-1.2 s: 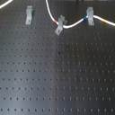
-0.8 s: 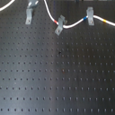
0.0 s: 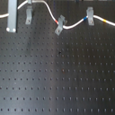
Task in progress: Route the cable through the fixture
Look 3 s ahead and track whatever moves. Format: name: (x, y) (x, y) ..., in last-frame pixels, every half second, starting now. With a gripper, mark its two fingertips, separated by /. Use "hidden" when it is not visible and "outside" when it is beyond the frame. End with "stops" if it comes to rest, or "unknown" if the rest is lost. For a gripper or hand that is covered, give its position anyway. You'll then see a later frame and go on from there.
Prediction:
robot gripper: (30, 3)/(30, 2) (26, 2)/(27, 1) (24, 2)/(25, 1) (24, 3)/(25, 2) (23, 5)/(24, 3) (23, 7)/(24, 6) (23, 11)/(24, 9)

